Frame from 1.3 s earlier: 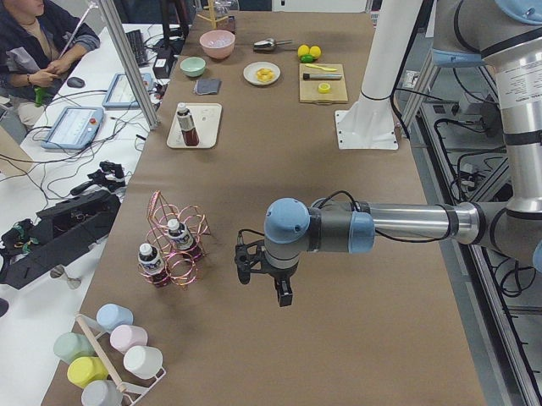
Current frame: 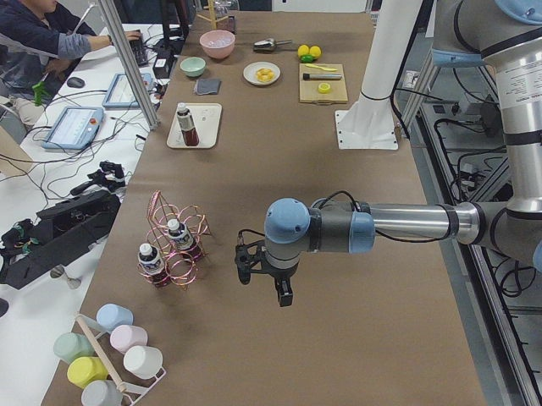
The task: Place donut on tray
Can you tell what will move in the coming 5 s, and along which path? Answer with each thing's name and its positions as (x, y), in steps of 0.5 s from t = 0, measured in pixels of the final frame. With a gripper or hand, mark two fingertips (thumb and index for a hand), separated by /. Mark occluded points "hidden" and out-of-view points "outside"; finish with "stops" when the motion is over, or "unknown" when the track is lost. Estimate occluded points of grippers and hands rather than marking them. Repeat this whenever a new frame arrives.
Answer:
left gripper: outside outside outside outside outside outside outside (266, 51)/(269, 48) (265, 63)/(267, 61) (262, 64)/(264, 62) (260, 64)/(261, 62)
hand on the left: (133, 40)/(141, 36) (103, 56)/(107, 56) (73, 72)/(74, 76) (47, 87)/(44, 94) stops

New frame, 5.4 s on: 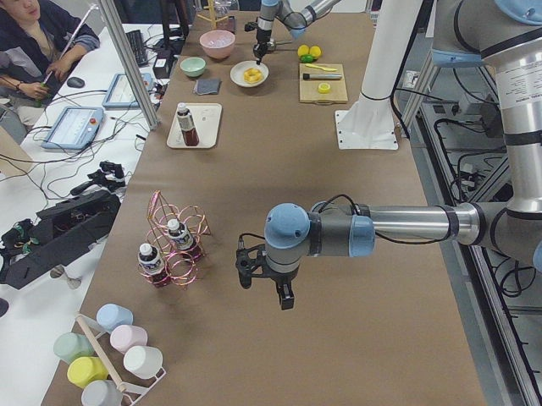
white plate with yellow donut: (249, 74) (225, 79) (210, 90) (200, 103) (197, 111) (199, 116) stops
left gripper: (257, 64)/(259, 63) (236, 70)/(239, 68) (225, 82)/(227, 80) (217, 97)/(220, 95) (214, 98)/(221, 97) (213, 90)/(228, 89) (228, 65)/(241, 62) (240, 46)/(252, 41) outside outside outside
hand on the right: (48, 69)/(47, 74) (48, 69)/(47, 74) (48, 69)/(47, 74) (48, 69)/(47, 74) (48, 68)/(47, 73) (48, 68)/(47, 73) (38, 38)/(35, 39) (27, 13)/(23, 9) (19, 11)/(16, 6) (11, 9)/(10, 2) (10, 9)/(9, 3)

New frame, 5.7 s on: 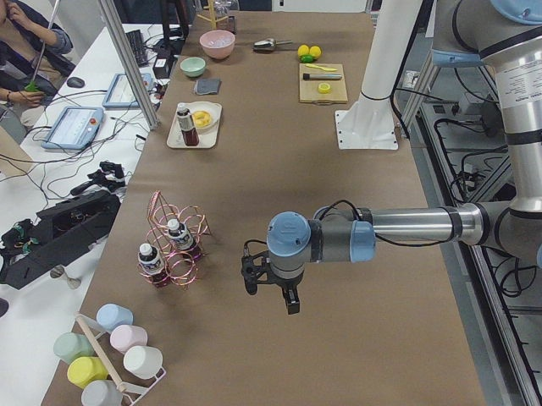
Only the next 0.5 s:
hand on the right: (11, 10)/(9, 4) (16, 30)/(13, 32)

